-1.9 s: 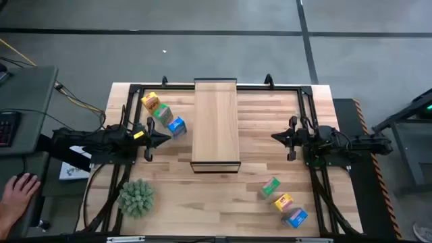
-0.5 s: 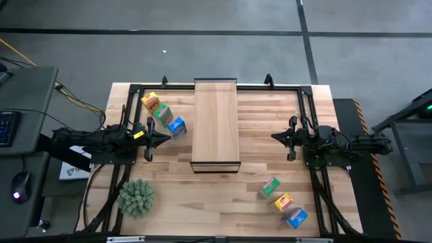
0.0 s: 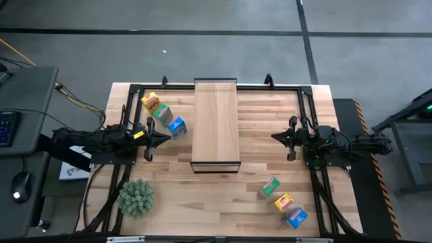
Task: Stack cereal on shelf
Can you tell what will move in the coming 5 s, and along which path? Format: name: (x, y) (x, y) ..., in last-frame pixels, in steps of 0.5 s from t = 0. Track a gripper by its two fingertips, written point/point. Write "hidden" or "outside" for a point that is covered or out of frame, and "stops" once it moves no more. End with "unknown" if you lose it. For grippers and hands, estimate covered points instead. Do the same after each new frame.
green cereal box: (163, 115) (163, 115) (163, 115) (163, 115) (163, 115) (163, 115) (163, 115) (163, 115) (163, 115) (162, 94) (189, 84)
robot's left gripper: (171, 137)/(171, 138) (170, 137)/(170, 137) (150, 107)/(150, 107) (167, 99)/(169, 101) (156, 103)/(166, 107) (158, 105)/(168, 111) (156, 105)/(166, 110) (156, 112)/(166, 117) (159, 112)/(166, 116) (159, 90)/(164, 93) (183, 79)/(186, 85)

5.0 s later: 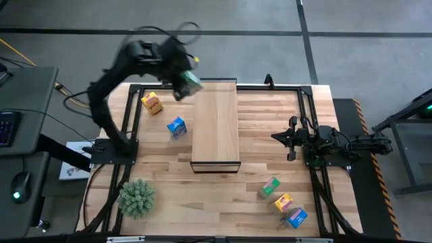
green cereal box: (189, 84) (200, 89) (200, 90) (201, 90) stops
robot's left gripper: (183, 79)/(186, 85) (194, 83)/(197, 88) (197, 82)/(202, 88) (197, 79)/(203, 86) (186, 63)/(193, 70) (182, 56)/(182, 57) (182, 85)/(182, 85) (195, 90)/(195, 90) (198, 101)/(198, 101) (184, 97)/(184, 97) (183, 103)/(183, 103)

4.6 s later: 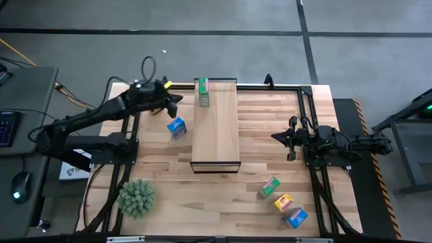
robot's right gripper: (271, 136)/(271, 136) (271, 136)/(271, 136) (308, 103)/(308, 103) (277, 109)/(277, 108) (276, 166)/(287, 167) (268, 183)/(279, 187) (265, 182)/(277, 186) (261, 181)/(273, 184) (256, 188)/(267, 189) (265, 192)/(279, 195) (267, 183)/(282, 187)

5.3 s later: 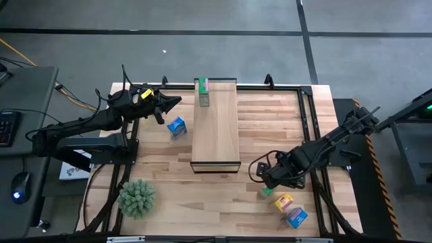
green cereal box: (269, 188) (269, 188) (269, 188) (271, 189) (264, 169) (237, 110) (233, 101) (233, 100) (231, 98) stops
robot's left gripper: (181, 98)/(181, 98) (181, 98)/(181, 98) (181, 98)/(181, 98) (181, 98)/(181, 98) (181, 98)/(181, 98) (180, 98)/(180, 98) (170, 89)/(170, 89) stops
robot's right gripper: (266, 180)/(281, 184) (265, 182)/(280, 186) (265, 181)/(279, 185) (267, 181)/(276, 184) (274, 181)/(282, 180) (245, 101)/(250, 100) (235, 94)/(241, 90) (231, 96)/(237, 92) (232, 92)/(239, 89) (231, 91)/(237, 88) (229, 91)/(235, 88)

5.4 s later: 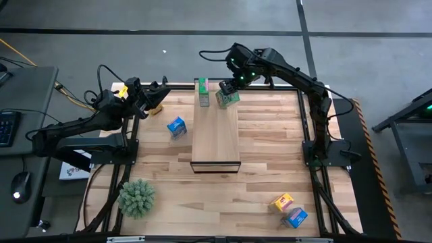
robot's right gripper: (227, 90)/(234, 87) (225, 90)/(232, 87) (226, 91)/(234, 87) (225, 88)/(232, 84) (223, 86)/(233, 81) (235, 82)/(244, 75) (257, 93)/(258, 92) (244, 96)/(244, 96) (235, 103)/(235, 103) (231, 106)/(231, 106) (231, 101)/(231, 101)

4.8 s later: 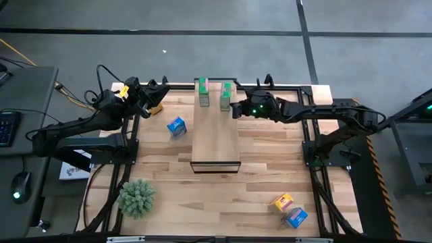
robot's left gripper: (170, 86)/(170, 86) (170, 86)/(170, 86) (170, 86)/(170, 86) (170, 86)/(170, 86) (170, 86)/(170, 86) (170, 84)/(170, 84) (170, 84)/(170, 84) (168, 88)/(167, 88) (176, 109)/(178, 114) (169, 118)/(178, 124) (171, 119)/(180, 126)
robot's right gripper: (231, 103)/(231, 103) (229, 98)/(229, 98) (228, 93)/(228, 93) (225, 93)/(225, 93) (227, 91)/(227, 91) (223, 111)/(223, 111) (222, 103)/(222, 103) (232, 102)/(232, 102) (259, 92)/(259, 92) stops

